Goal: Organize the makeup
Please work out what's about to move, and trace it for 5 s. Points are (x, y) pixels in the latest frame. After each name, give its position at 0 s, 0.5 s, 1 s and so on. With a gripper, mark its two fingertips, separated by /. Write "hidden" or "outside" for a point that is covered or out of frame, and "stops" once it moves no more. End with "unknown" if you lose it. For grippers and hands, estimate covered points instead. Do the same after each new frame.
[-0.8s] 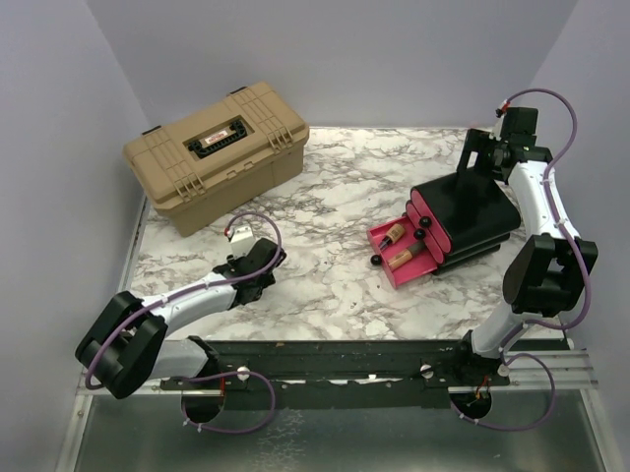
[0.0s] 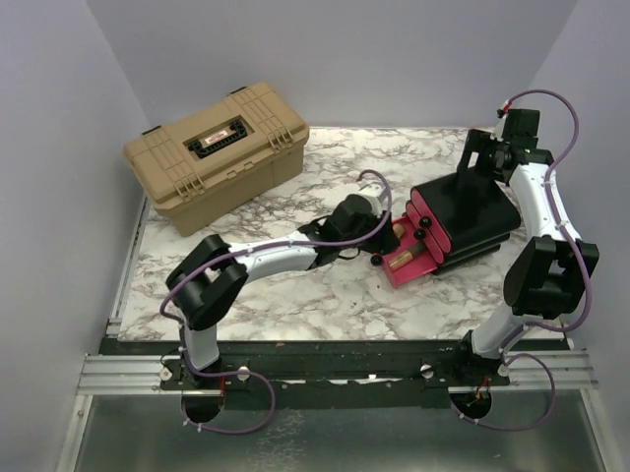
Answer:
pink drawer with black knob: (404, 251) (404, 251) (404, 251) (404, 251) (404, 251) (404, 251) (410, 248) (433, 239) (440, 236) stops
robot's left gripper: (384, 238)/(396, 241) (407, 258)/(418, 263) (406, 261)/(417, 266) (404, 258)/(420, 265) (393, 246)/(409, 254) (366, 261)/(380, 267) (375, 254)/(384, 261) (406, 237)/(414, 245) (410, 241)/(420, 248) (413, 242)/(424, 249) (384, 234)/(404, 248)
robot's right gripper: (458, 167)/(488, 175) (458, 167)/(488, 174) (457, 167)/(488, 174) (458, 166)/(488, 174) (458, 166)/(488, 174) (457, 166)/(488, 174) (457, 167)/(487, 173) (455, 166)/(485, 173) (454, 166)/(485, 173) (455, 164)/(485, 170) (459, 146)/(492, 153)

